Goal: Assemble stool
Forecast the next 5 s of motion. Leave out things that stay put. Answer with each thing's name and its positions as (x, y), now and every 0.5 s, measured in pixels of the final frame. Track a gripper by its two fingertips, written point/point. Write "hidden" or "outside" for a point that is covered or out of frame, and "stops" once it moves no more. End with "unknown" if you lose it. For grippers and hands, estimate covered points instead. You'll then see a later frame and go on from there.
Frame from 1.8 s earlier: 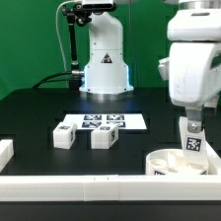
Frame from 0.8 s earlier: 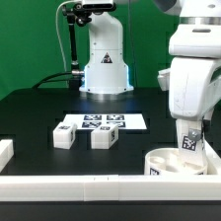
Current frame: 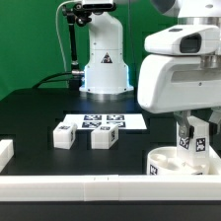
white stool leg: (193, 142) (199, 143) (202, 143) (201, 143) (202, 144) (204, 144) stops
gripper: (190, 137)/(208, 135) (192, 136)/(215, 137) (191, 135)/(214, 138) (190, 134)/(209, 139) (192, 134)/(203, 140) (195, 134)/(202, 141) (196, 122)/(219, 133) (192, 123)/outside (194, 126)/outside (195, 130)/outside (197, 134)/outside

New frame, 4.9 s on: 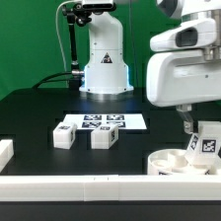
white stool leg: (204, 144) (204, 144) (204, 144) (204, 144) (205, 145) (204, 145) (204, 146) (204, 147) (203, 147) (198, 147) (197, 146)
gripper: (197, 132)/outside (199, 135)/outside (204, 138)/(210, 130) (208, 141)/(200, 132) (204, 139)/(200, 135) (202, 139)/(201, 135) (197, 139)/(206, 136) (194, 139)/(212, 138) (191, 139)/(213, 139) (189, 139)/(211, 140) (191, 138)/(211, 140)

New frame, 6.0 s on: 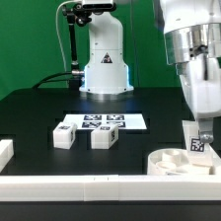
gripper: (204, 137)/(208, 141) (207, 137)/(202, 142) (210, 136)/(200, 144) (214, 121)/(206, 127) (204, 120)/(217, 124) (201, 120)/outside (192, 117)/outside (185, 119)/outside (188, 123)/outside (188, 128)/(218, 122) (188, 135)/(217, 128)

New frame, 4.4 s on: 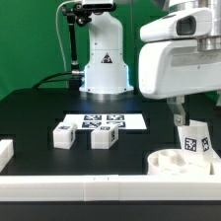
white stool leg: (195, 144) (195, 144) (195, 144) (195, 143) (198, 143) (201, 143) (202, 144) (205, 145) stops
gripper: (187, 125)/(217, 119) (189, 135)/(218, 128) (192, 134)/(211, 129) (194, 133)/(210, 130) (192, 132)/(213, 131) (191, 131)/(213, 132) (191, 130)/(211, 133) (194, 130)/(206, 135) (199, 130)/(203, 136) (203, 130)/(200, 136) (208, 127)/(202, 138)

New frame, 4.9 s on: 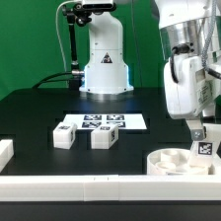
gripper: (209, 129)/(201, 138) (188, 120)/(191, 130) (157, 118)/(161, 128) (143, 120)/(155, 130) (118, 122)/(132, 131) (102, 127)/(136, 132) (97, 130)/(134, 132) (71, 131)/(103, 135) (72, 130)/(104, 133) (78, 129)/(109, 132) (81, 124)/(111, 128)

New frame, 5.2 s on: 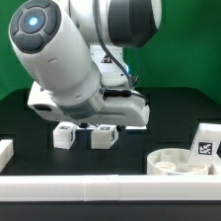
white stool leg: (105, 136) (105, 136) (105, 136) (115, 126) (124, 116) (131, 109) (137, 113) (147, 115) (158, 117) (165, 122) (160, 125)
gripper: (85, 126)/(116, 129) (86, 130)/(117, 132) (91, 138)/(121, 140) (97, 138)/(113, 140) (101, 134)/(117, 135) (124, 110)/(141, 113) (128, 116)/(145, 118) (137, 115)/(156, 115) (149, 115)/(171, 114) (157, 115)/(179, 113) (151, 120)/(173, 119)

